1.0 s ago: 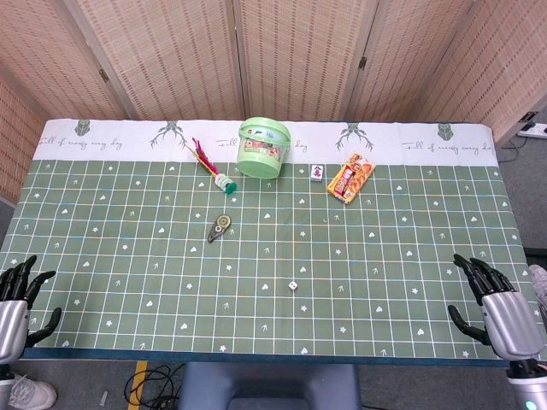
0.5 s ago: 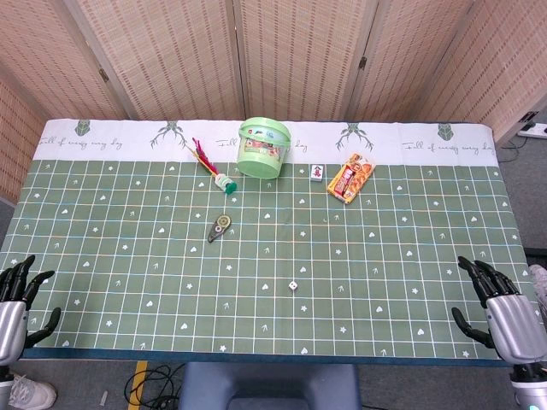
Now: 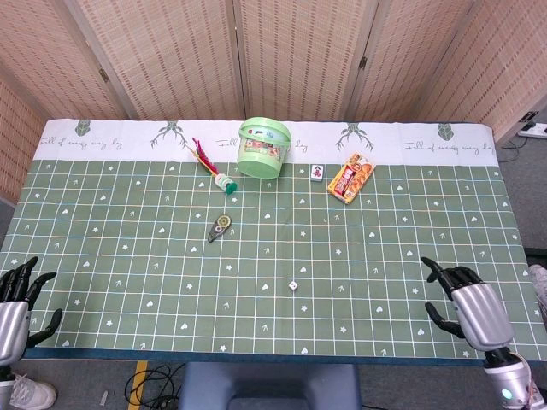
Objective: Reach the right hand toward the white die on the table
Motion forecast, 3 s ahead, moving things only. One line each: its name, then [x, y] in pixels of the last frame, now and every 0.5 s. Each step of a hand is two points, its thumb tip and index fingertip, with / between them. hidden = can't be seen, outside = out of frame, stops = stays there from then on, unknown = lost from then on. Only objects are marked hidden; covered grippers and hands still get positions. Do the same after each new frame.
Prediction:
white die: [293, 285] [293, 285] [293, 285] [293, 285] [293, 284] [310, 272] [326, 248]
left robot hand: [60, 310]/[56, 273] [51, 315]/[47, 279] [40, 320]/[36, 284] [35, 322]/[29, 286] [32, 324]/[25, 289] [32, 325]/[26, 289] [35, 324]/[30, 288]
right robot hand: [427, 303]/[421, 258] [362, 295]/[348, 264] [313, 289]/[299, 267] [296, 290]/[284, 275] [294, 290]/[286, 279] [309, 278]/[304, 268] [332, 251]/[324, 221]

